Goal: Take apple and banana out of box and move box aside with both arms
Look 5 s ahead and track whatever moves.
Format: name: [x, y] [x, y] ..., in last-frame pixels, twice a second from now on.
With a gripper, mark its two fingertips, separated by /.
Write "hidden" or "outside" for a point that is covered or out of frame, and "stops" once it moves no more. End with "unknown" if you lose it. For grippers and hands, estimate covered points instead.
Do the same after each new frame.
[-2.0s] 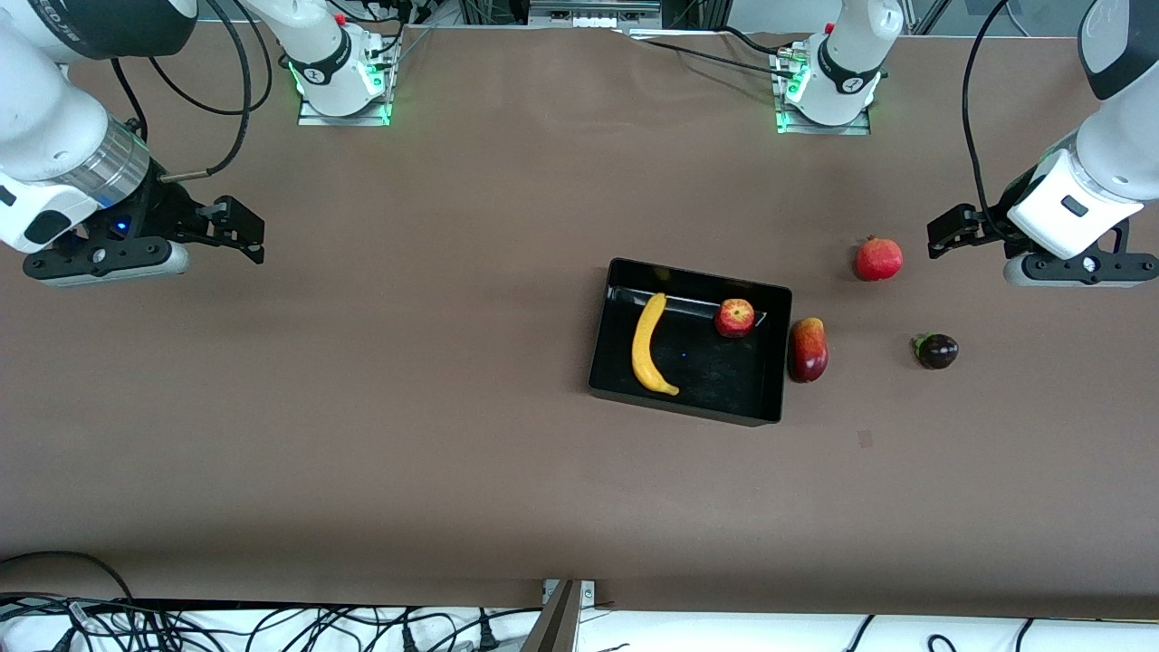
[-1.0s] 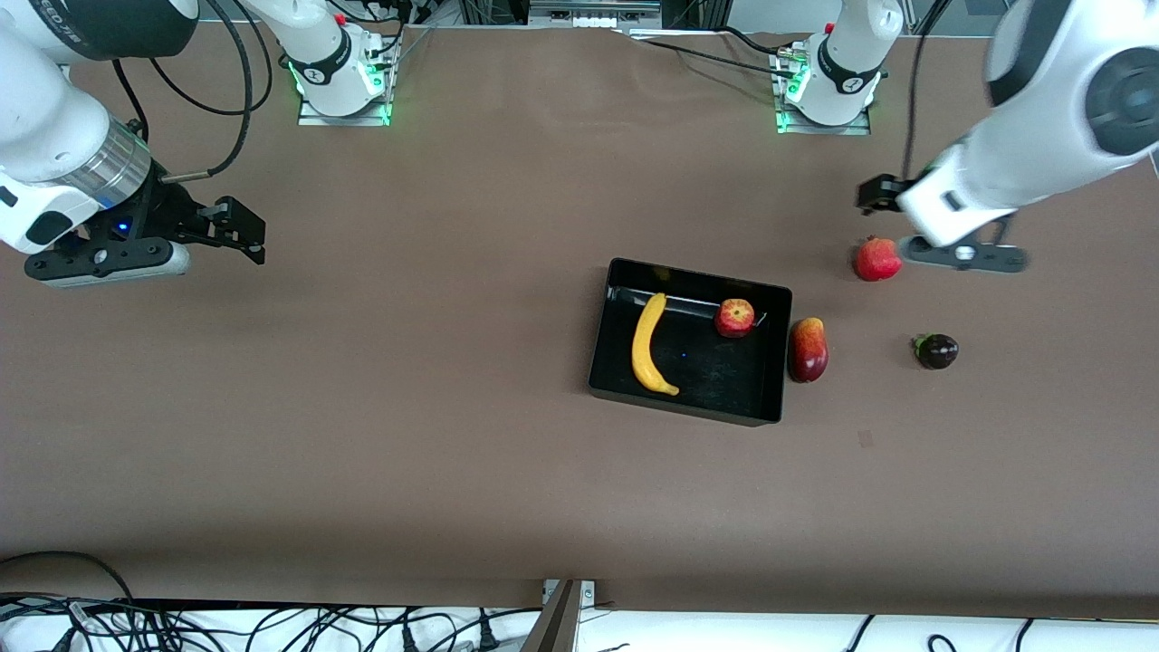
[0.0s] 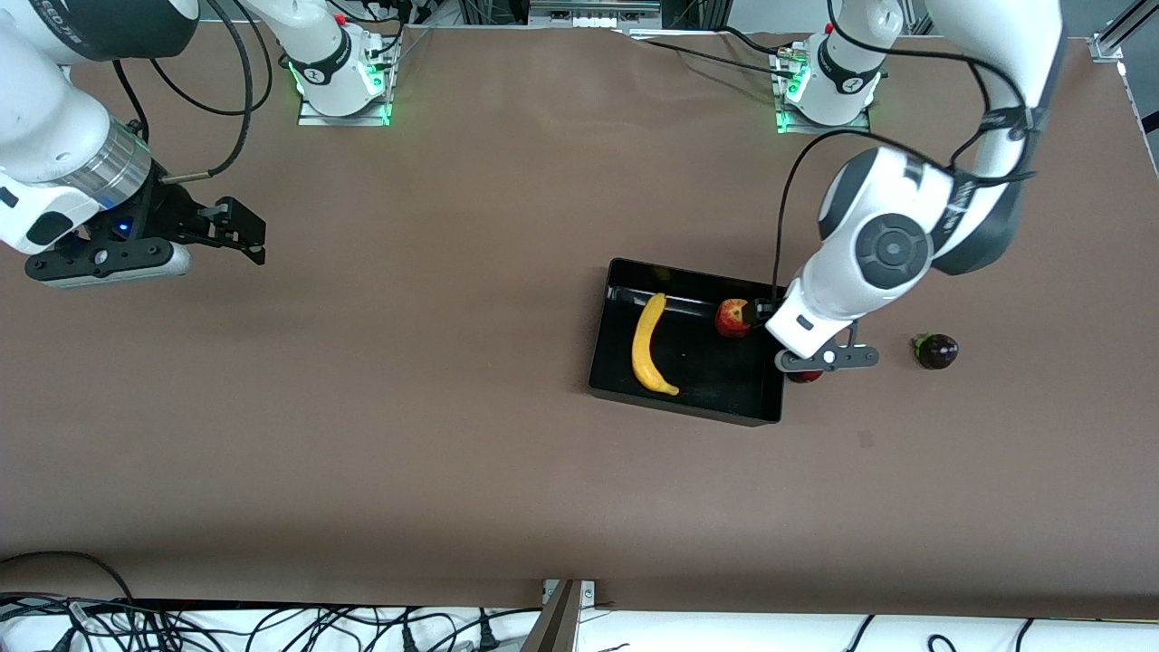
small red-yellow apple: [733, 317] hidden hidden [733, 317] hidden hidden [824, 273] stops
robot's left gripper: [755, 322]/[810, 319] [718, 328]/[768, 328] [715, 329]/[763, 327] [702, 322]/[746, 320] [736, 331]/[771, 327] [816, 309]/[856, 310] [809, 285]/[842, 289] [803, 280]/[845, 285] [803, 290]/[856, 295] [679, 306]/[732, 310] [636, 333]/[684, 337]

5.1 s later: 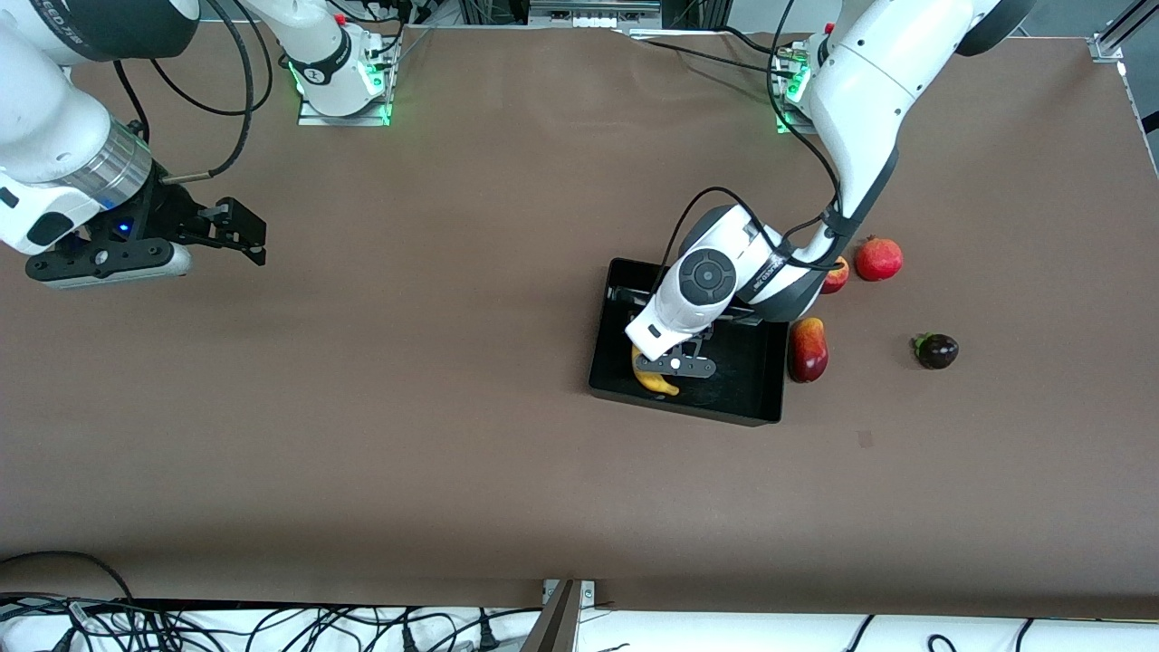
yellow banana: [650, 346] [659, 342] [664, 342] [694, 344] [724, 345] [760, 346] [857, 358] [895, 371] [875, 377] stops
robot's left gripper: [636, 332]/[683, 336] [628, 335]/[674, 338] [630, 339]/[675, 341] [640, 342]/[661, 342] [646, 343]/[662, 344] [717, 350]/[735, 348] [845, 354]/[864, 358] [871, 367]/[888, 373] [858, 368]/[892, 379] [916, 351]/[976, 367] [946, 330]/[1011, 345]

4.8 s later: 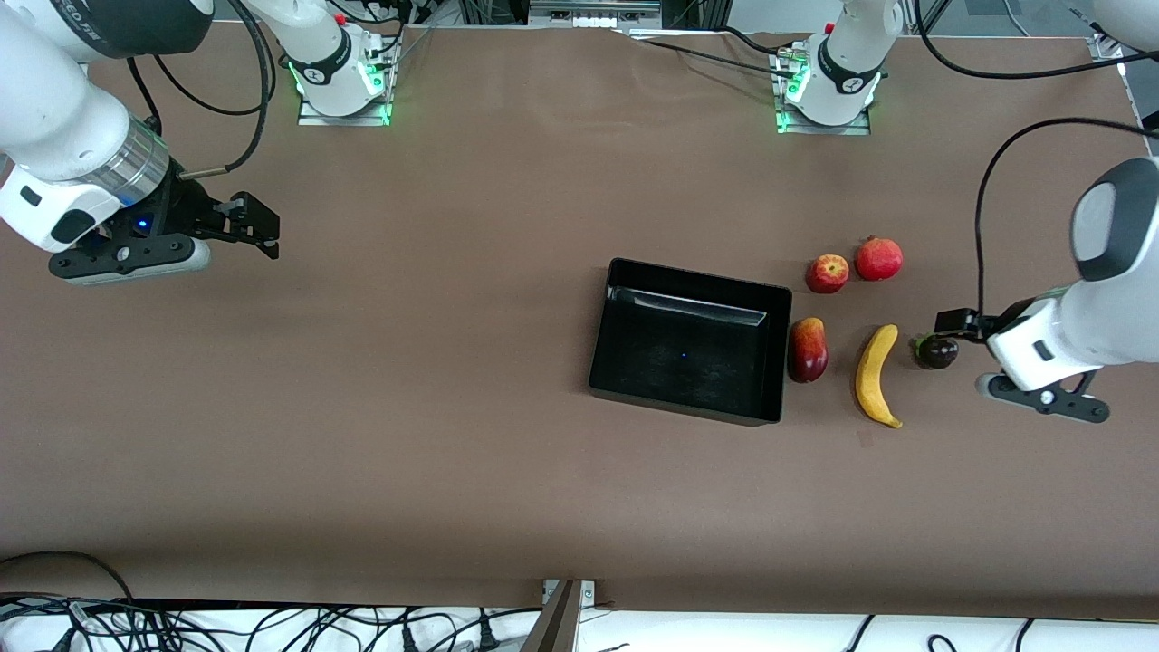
black rectangular box: [690, 340] [690, 340] [690, 340] [690, 340] [690, 340] [690, 340] [675, 351] [617, 369] [460, 376] [373, 357] [344, 349]
robot's left gripper: [940, 333]/[1004, 349] [967, 309]/[1036, 318] [964, 287]/[1033, 289] [960, 283]/[1029, 285] [968, 280]/[1038, 281] stops
robot's right gripper: [197, 263]/[270, 253] [197, 263]/[270, 253] [228, 272]/[299, 259] [388, 291]/[447, 283] [551, 283]/[601, 288] [576, 287]/[613, 292] [589, 300]/[592, 300] [527, 331]/[530, 331] [360, 346]/[363, 345] [261, 330]/[263, 329] [256, 322]/[260, 321]

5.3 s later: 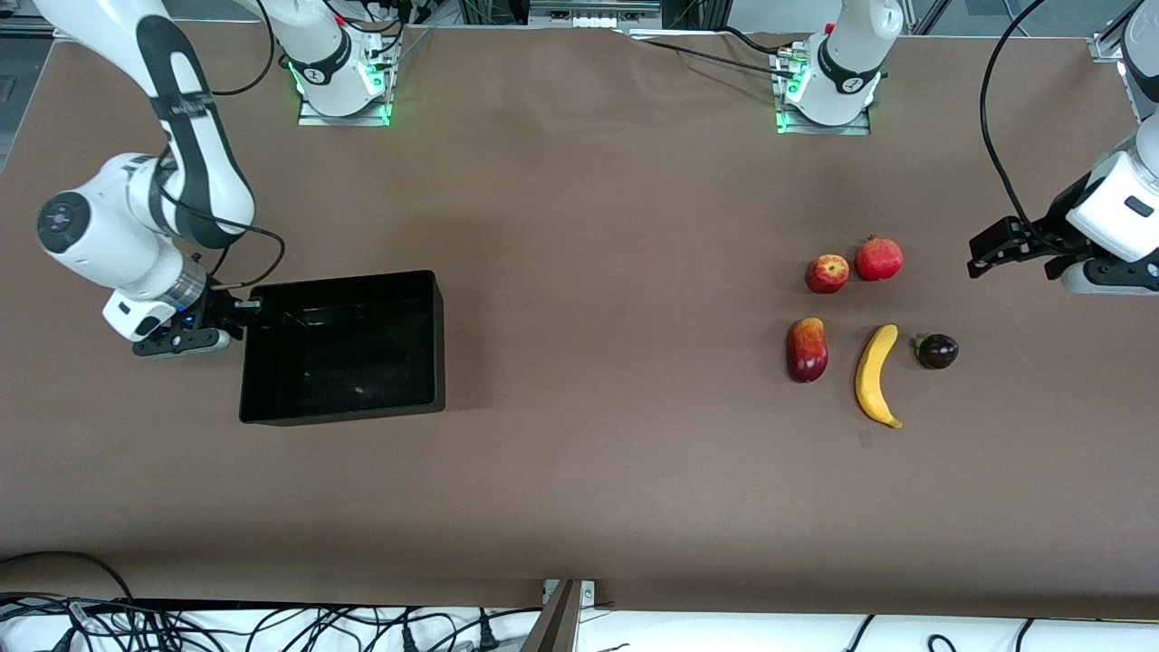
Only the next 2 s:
robot's left gripper: [972, 273]/[1043, 274] [962, 260]/[1032, 262] [958, 251]/[1027, 253] [962, 251]/[1031, 253] [974, 252]/[1045, 253]
robot's right gripper: [240, 333]/[265, 330] [180, 332]/[237, 316] [133, 278]/[196, 260] [125, 219]/[193, 202] [161, 212]/[231, 198]

